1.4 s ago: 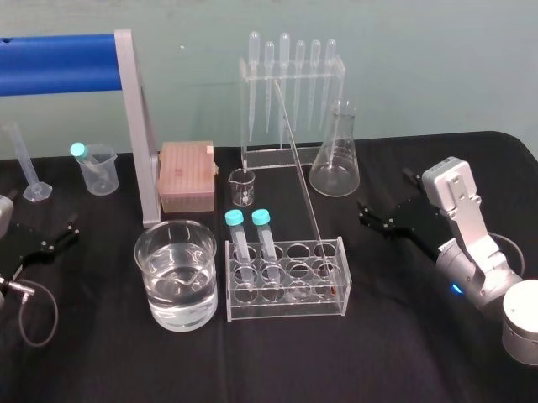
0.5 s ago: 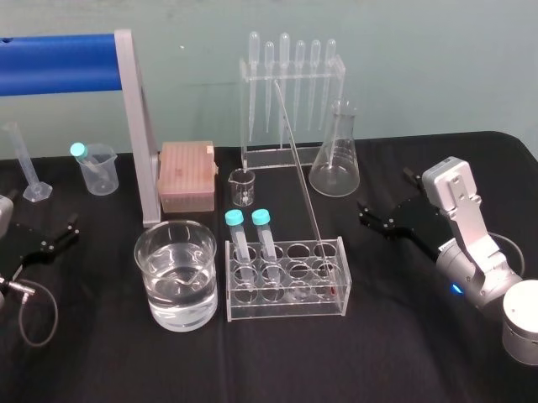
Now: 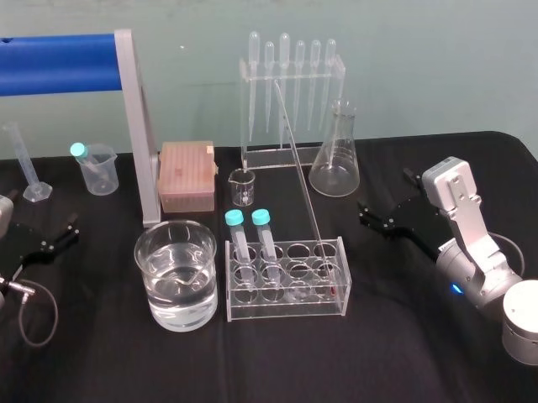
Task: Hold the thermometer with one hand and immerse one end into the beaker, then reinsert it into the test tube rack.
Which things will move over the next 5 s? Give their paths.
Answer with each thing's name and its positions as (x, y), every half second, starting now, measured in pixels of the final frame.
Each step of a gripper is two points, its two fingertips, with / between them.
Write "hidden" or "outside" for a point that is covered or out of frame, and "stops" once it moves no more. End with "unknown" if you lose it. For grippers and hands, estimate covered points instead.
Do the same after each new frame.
robot's right gripper: (359, 198)/(402, 172) (359, 198)/(402, 172) (373, 166)/(419, 144) (351, 108)/(394, 88) (284, 115)/(323, 93) (269, 114)/(310, 99) (258, 119)/(300, 105) (253, 129)/(294, 114) (257, 133)/(298, 119) (257, 134)/(298, 120) (261, 132)/(293, 120)

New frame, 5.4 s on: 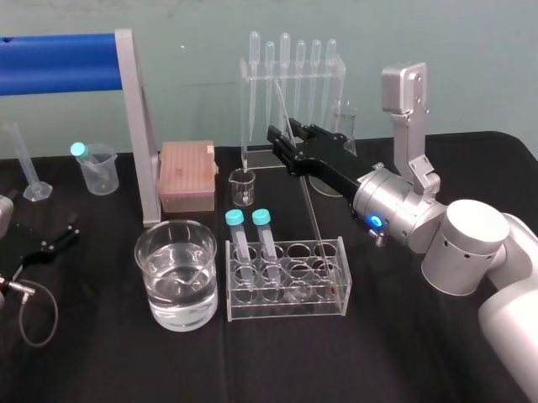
glass thermometer with red tip: (305, 187) (307, 187) (308, 186) (308, 170) (317, 134) (304, 104) (272, 87) (226, 98) (179, 108) (156, 124) (149, 140)
robot's right gripper: (269, 129)/(286, 123) (279, 128)/(282, 127) (279, 128)/(282, 127) (282, 115)/(285, 114) (296, 71)/(299, 70) (298, 21)/(302, 20) (243, 8)/(246, 6) (186, 19)/(189, 16) (140, 42)/(143, 39) (112, 63)/(115, 60) (108, 85)/(111, 83)

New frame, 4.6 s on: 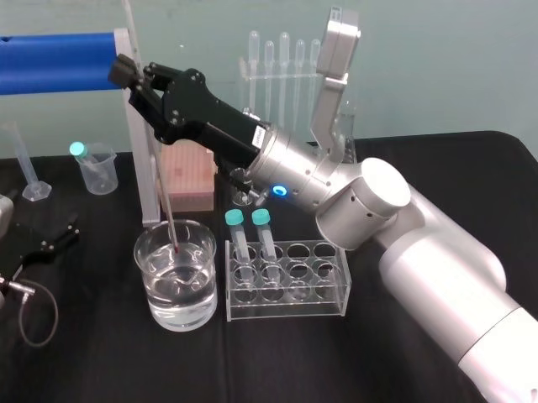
glass thermometer with red tip: (151, 127) (149, 143) (146, 159) (146, 172) stops
robot's right gripper: (111, 66)/(113, 63) (108, 89)/(110, 86) (102, 111)/(105, 108) (104, 125)/(106, 123) stops

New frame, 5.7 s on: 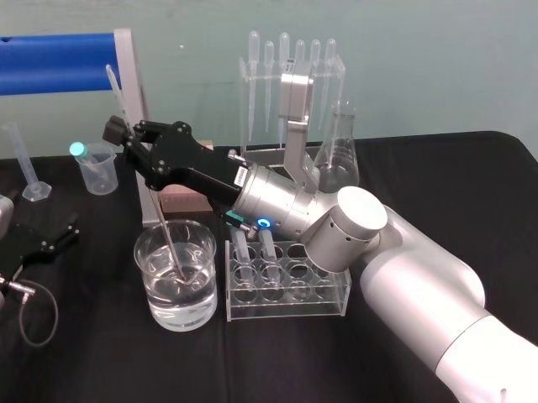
glass thermometer with red tip: (146, 175) (146, 175) (146, 175) (146, 175) (146, 173) (145, 170) (193, 131) (241, 93) (289, 69) (326, 100) (330, 121)
robot's right gripper: (105, 127)/(107, 124) (105, 127)/(107, 124) (105, 127)/(107, 124) (105, 127)/(107, 124) (105, 127)/(107, 124) (106, 122)/(108, 119) (129, 73)/(131, 70) outside outside (309, 38)/(311, 36) (309, 63)/(312, 60)

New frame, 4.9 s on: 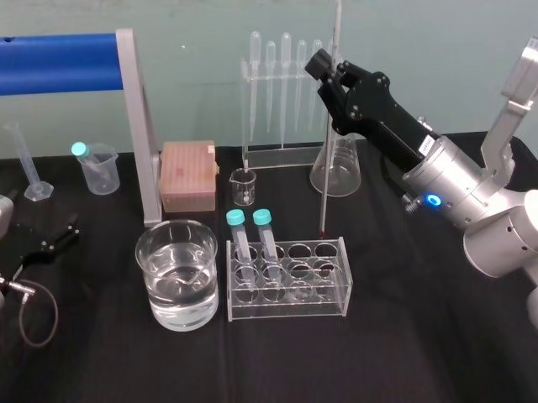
glass thermometer with red tip: (330, 118) (330, 132) (323, 146) (318, 157) (314, 168) (309, 178) (308, 182) (307, 185) (307, 187) (310, 186) (313, 186)
robot's right gripper: (311, 57)/(314, 55) (311, 74)/(314, 72) (304, 90)/(307, 88) (296, 105)/(298, 103) (286, 117)/(289, 115) (283, 126)/(285, 124) (283, 125)/(285, 123) (276, 127)/(287, 118) (269, 132)/(292, 112) (267, 135)/(295, 110) (304, 98)/(346, 71)

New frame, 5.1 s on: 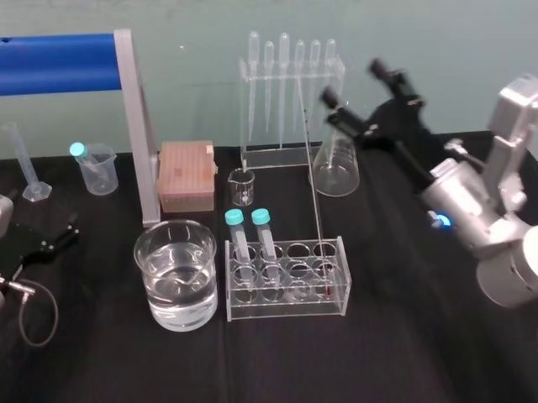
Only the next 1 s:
robot's right gripper: (328, 87)/(375, 62) (385, 143)/(433, 136) (384, 159)/(431, 154)

